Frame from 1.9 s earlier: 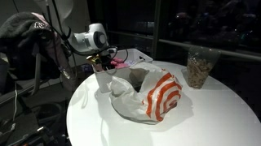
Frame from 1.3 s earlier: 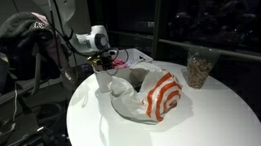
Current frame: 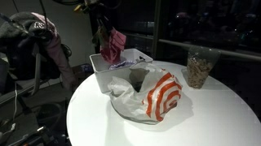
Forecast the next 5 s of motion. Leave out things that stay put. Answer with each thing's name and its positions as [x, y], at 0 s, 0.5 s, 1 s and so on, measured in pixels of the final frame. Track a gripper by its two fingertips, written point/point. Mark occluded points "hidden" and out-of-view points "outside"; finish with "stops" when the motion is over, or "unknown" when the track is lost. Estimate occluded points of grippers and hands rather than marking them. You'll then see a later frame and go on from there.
pink cloth: [113, 46] [120, 33] [124, 40] [124, 51] [126, 64] [128, 71] [131, 76] [133, 80] [139, 71] [142, 74] [142, 72]
plush toy with green leaves: [101, 39] [101, 25] [100, 30] [99, 39] [104, 55] [109, 63] [114, 68] [119, 72] [128, 63] [130, 71] [131, 71]
gripper: [111, 35]/[110, 35] [116, 16]/[115, 16] [121, 24]/[121, 24] [117, 35]/[117, 35] [120, 54]/[120, 54] [129, 58]/[129, 58] [129, 71]/[129, 71] [133, 69]/[133, 69] [141, 59]/[141, 59] [143, 63]/[143, 63] [146, 60]/[145, 60]

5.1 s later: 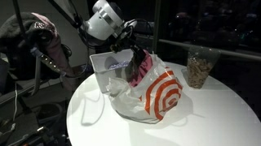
pink cloth: [142, 71] [145, 76] [145, 81] [145, 84] stops
plush toy with green leaves: [131, 71] [139, 78] [144, 88] [145, 91] stops
gripper: [145, 59]/[145, 59] [150, 70]/[149, 69] [153, 89]/[153, 88] [154, 93]/[152, 91] [154, 80]/[148, 75] [139, 66]/[133, 59] [127, 69]/[128, 60] [141, 70]/[143, 58] [141, 71]/[144, 60] [140, 76]/[145, 65] [142, 73]/[145, 68]

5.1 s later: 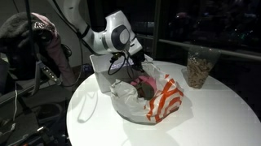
pink cloth: [144, 84] [143, 83] [145, 83] [142, 83] [138, 83] hidden hidden hidden hidden [136, 83] [136, 83]
plush toy with green leaves: [145, 91] [143, 89] [145, 92] [138, 88] [131, 84] hidden hidden hidden hidden hidden hidden
white plastic bag with red bullseye: [147, 94] [146, 94] [148, 93] [148, 89] [147, 84] [146, 81] [145, 79] [144, 77] [142, 75] [141, 84] [139, 84]
gripper: [143, 72]/[144, 68] [142, 67]/[142, 67] [152, 62]/[152, 61] [156, 50]/[156, 50] [154, 36]/[154, 36] [143, 50]/[143, 50] [144, 55]/[143, 55] [161, 31]/[161, 31] [165, 19]/[164, 19] [152, 44]/[152, 44] [147, 50]/[146, 49]

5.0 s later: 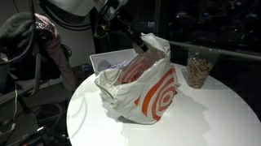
purple checkered cloth: [123, 67] [123, 67] [123, 67] [123, 67] [123, 67] [123, 67] [123, 68] [123, 68] [123, 68] [125, 62] [129, 51]
gripper: [147, 50]/[146, 49] [135, 46]/[130, 43] [122, 44]/[114, 42] [120, 51]/[111, 50] [120, 55]/[112, 54] [116, 61]/[109, 58] [122, 67]/[115, 65] [126, 75]/[120, 72] [126, 74]/[124, 73] [126, 67]/[126, 66] [132, 41]/[132, 41]

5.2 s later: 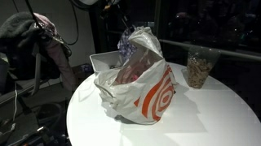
white plastic bag with red bullseye: [139, 82] [139, 83] [139, 83] [139, 83] [139, 83] [139, 83] [139, 83] [139, 83] [143, 83] [148, 84] [152, 86]
purple checkered cloth: [130, 47] [129, 33] [125, 24] [118, 24] [110, 29] [103, 35] [104, 39] [121, 35] [136, 33] [146, 37] [153, 44]
gripper: [134, 31]/[134, 30] [134, 2]/[134, 2] outside outside outside outside outside outside outside outside outside

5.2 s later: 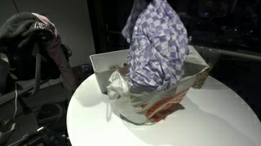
white plastic bag with red bullseye: [154, 87] [148, 87] [144, 86] [143, 86] [144, 87] [144, 87] [145, 87] [145, 88] [146, 89] [147, 90] [148, 91]
purple checkered cloth: [156, 47] [138, 55] [130, 55] [131, 62] [133, 65] [134, 67] [135, 71] [136, 76] [137, 80] [140, 83] [143, 85]
gripper: outside [135, 24]/[134, 24] [127, 23]/[126, 24] [129, 37]/[129, 36] [136, 33]/[135, 33] [136, 45]/[135, 45] [139, 61]/[138, 61] [137, 68]/[136, 68] [153, 60]/[153, 60] [154, 80]/[154, 80] [156, 83]/[153, 82]

